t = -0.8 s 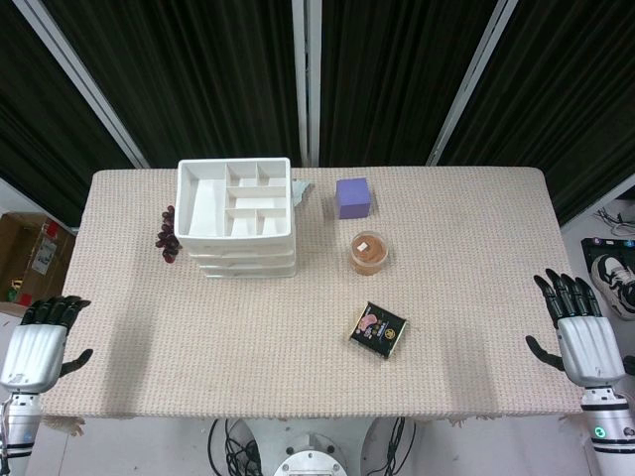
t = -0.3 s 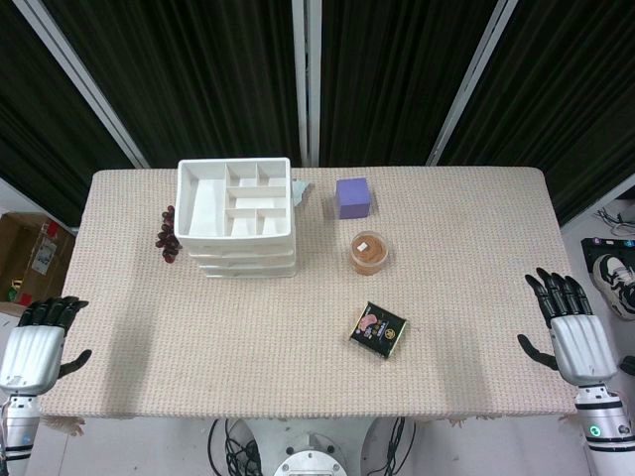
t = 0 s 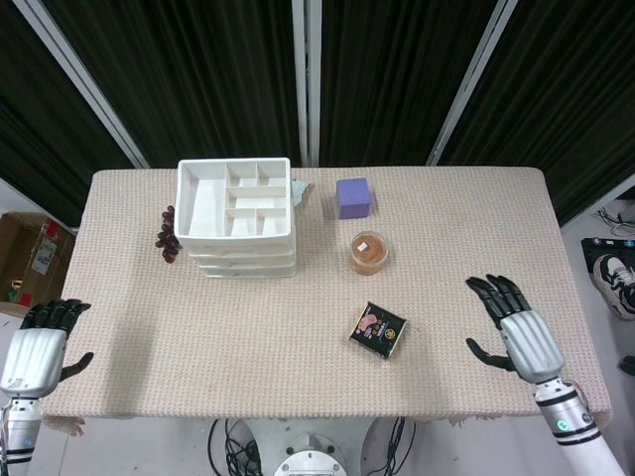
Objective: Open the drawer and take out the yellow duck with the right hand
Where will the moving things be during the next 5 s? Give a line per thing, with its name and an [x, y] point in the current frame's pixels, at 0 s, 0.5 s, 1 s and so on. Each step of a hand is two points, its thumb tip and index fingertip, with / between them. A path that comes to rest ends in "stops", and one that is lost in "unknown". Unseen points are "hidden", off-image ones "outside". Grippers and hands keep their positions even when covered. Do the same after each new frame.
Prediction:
clear plastic drawer: [238, 245] [238, 245] [238, 245] [238, 245] [238, 245] [234, 247] [234, 254] [235, 259] [235, 259] [234, 261] [232, 271]
yellow duck: hidden hidden hidden hidden hidden hidden hidden [238, 256] [238, 256] [238, 259] [236, 274]
left robot hand: [92, 354]/[90, 305] [95, 353]/[93, 304] [95, 350]/[92, 302] [94, 347]/[91, 300] [93, 345]/[91, 297] [94, 347]/[91, 298] [97, 347]/[94, 299] [98, 347]/[96, 299] [99, 347]/[96, 299] [101, 347]/[98, 299] [104, 346]/[101, 297]
right robot hand: [467, 339]/[467, 281] [356, 343]/[343, 283] [287, 327]/[266, 269] [258, 310]/[238, 254] [242, 303]/[223, 251] [239, 303]/[219, 253] [243, 321]/[221, 269] [255, 350]/[227, 292] [278, 337]/[249, 277] [293, 324]/[264, 267] [297, 342]/[263, 290]

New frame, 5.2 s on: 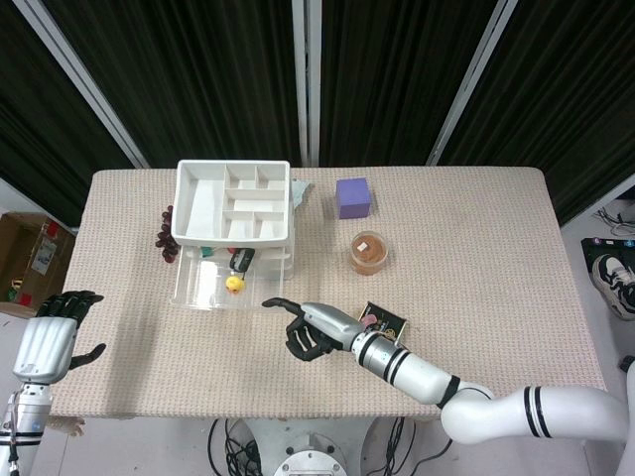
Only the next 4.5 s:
yellow duck: [234, 285] [234, 285] [234, 285] hidden hidden hidden hidden [297, 299] [310, 347] [272, 361]
left robot hand: [105, 345]/[103, 297] [102, 346]/[99, 297] [102, 347]/[99, 299] [100, 348]/[96, 300] [98, 349]/[93, 304] [96, 350]/[90, 305] [97, 346]/[92, 302] [107, 343]/[104, 298] stops
right robot hand: [299, 355]/[263, 303] [296, 339]/[264, 291] [284, 314]/[233, 282] [241, 295]/[217, 274] [228, 290]/[206, 275] [229, 291]/[208, 280] [228, 283]/[208, 270] [300, 308]/[279, 292] [312, 355]/[292, 345] [317, 357]/[278, 339]

